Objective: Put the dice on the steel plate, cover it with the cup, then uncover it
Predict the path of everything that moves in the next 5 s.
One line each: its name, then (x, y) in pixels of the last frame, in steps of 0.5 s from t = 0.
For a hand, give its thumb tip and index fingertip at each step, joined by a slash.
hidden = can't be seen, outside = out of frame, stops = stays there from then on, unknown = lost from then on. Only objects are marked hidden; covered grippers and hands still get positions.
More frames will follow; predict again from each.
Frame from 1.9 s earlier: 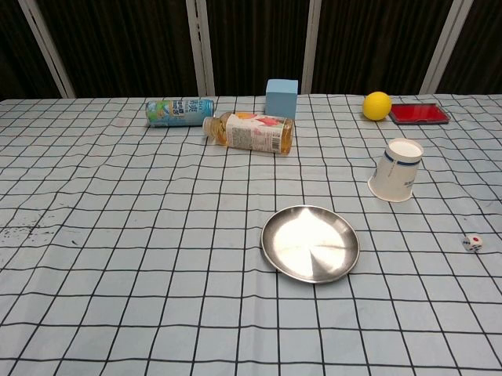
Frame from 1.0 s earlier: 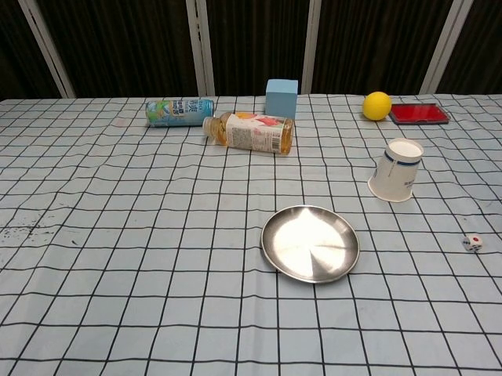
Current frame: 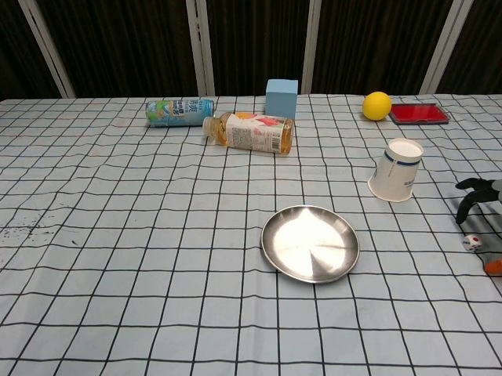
small white die: (472, 243) (472, 243) (472, 243) (472, 243) (471, 241) (466, 202) (397, 201) (348, 222) (311, 236) (295, 239) (300, 233)
robot hand with orange thumb tip: (485, 268)/(459, 222) (480, 246)/(464, 217) (480, 249)/(472, 226) (477, 250)/(472, 231) (473, 247)/(473, 231) (466, 208)/(469, 193) (398, 208)/(399, 190) (349, 228)/(349, 211) (312, 243)/(312, 226) (294, 245)/(296, 230) (309, 236)/(289, 193)

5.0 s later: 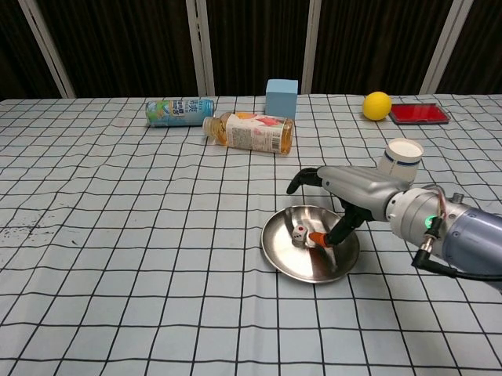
white paper cup: (396, 171) (396, 171) (396, 171) (396, 171) (396, 172) (397, 174) (398, 176) (376, 176) (331, 197) (319, 209) (305, 226)
robot hand with orange thumb tip: (309, 236)/(289, 193) (331, 189)/(313, 140) (363, 167)/(348, 113) (393, 166)/(376, 119) (402, 169)/(385, 134) (402, 170)/(389, 143) (404, 169)/(394, 144) (384, 171)/(369, 144) (340, 191)/(320, 161) (326, 206)/(306, 174) (310, 225)/(289, 193)

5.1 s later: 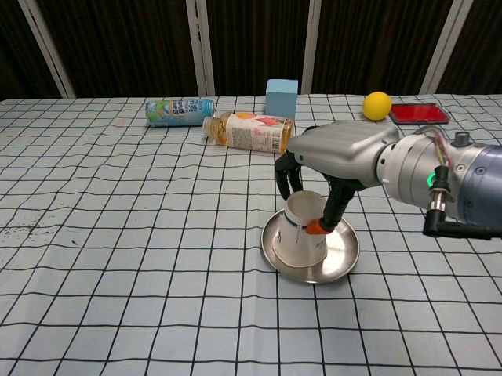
white paper cup: (302, 230) (293, 215) (311, 212) (320, 227) (313, 243) (289, 224) (299, 205) (317, 212) (333, 237) (320, 251) (290, 228)
round steel plate: (310, 244) (303, 237) (311, 234) (319, 241) (316, 252) (304, 256) (302, 238) (313, 238) (326, 256) (325, 265) (322, 266)
robot hand with orange thumb tip: (307, 229)/(285, 197) (295, 215)/(278, 185) (315, 212)/(296, 184) (326, 229)/(303, 199) (315, 245)/(291, 214) (293, 225)/(275, 193) (304, 208)/(288, 177) (321, 219)/(303, 188) (336, 248)/(312, 221) (321, 265)/(298, 237) (292, 240)/(272, 210)

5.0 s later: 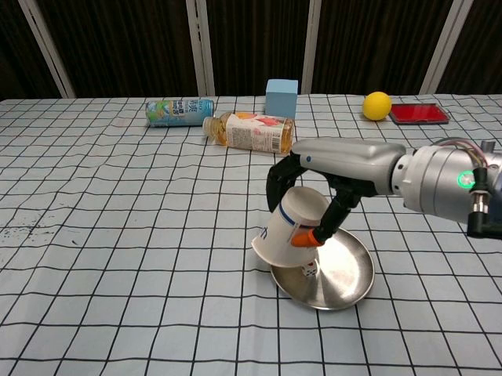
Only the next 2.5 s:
white paper cup: (290, 228) (349, 166) (401, 168) (415, 171) stops
robot hand with orange thumb tip: (292, 240)/(272, 210) (348, 179)/(334, 151) (403, 179)/(385, 154) (437, 175)/(408, 130) (461, 167)/(421, 92) outside

